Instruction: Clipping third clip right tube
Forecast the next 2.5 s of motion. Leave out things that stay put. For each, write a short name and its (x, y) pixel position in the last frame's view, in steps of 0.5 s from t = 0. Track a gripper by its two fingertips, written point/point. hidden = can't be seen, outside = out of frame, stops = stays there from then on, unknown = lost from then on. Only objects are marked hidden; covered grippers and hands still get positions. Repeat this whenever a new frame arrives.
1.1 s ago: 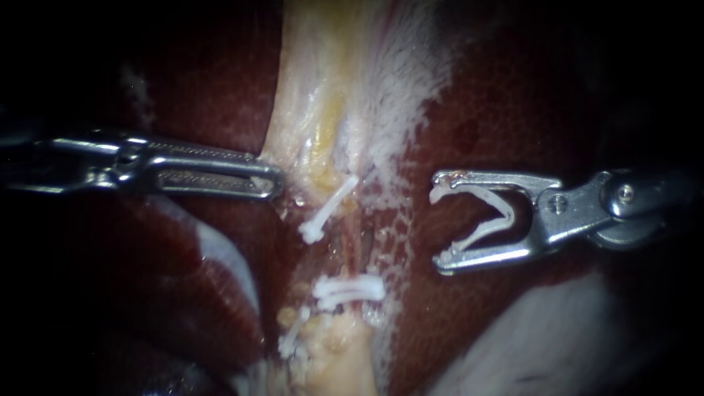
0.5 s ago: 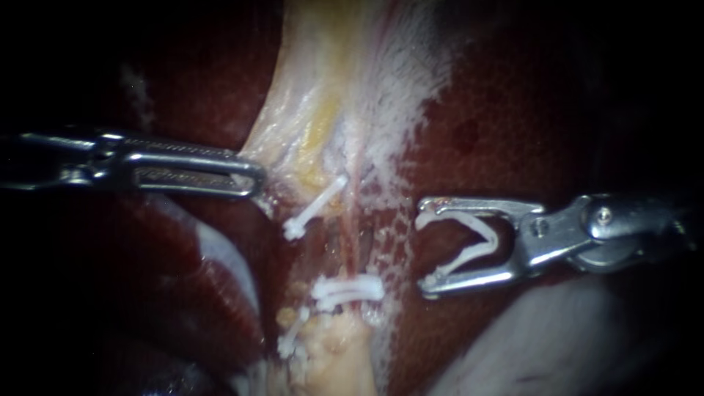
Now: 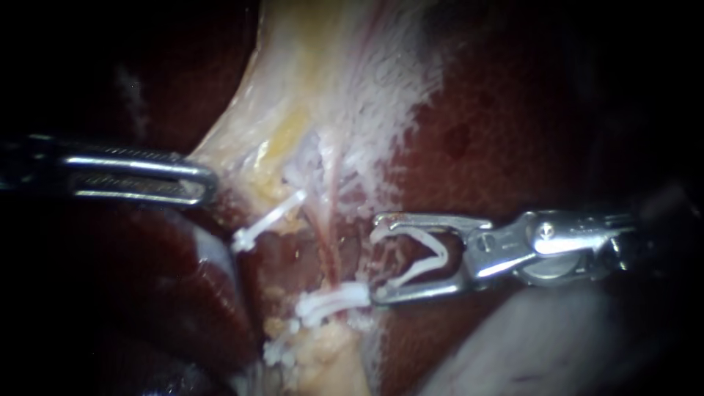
white surgical clip: (412, 254) (380, 262) (351, 269) (337, 280) (337, 275) (338, 268)
right gripper: (374, 220)/(373, 299) (343, 226)/(340, 304) (315, 235)/(310, 310) (300, 250)/(300, 326) (299, 248)/(297, 311) (300, 251)/(296, 287)

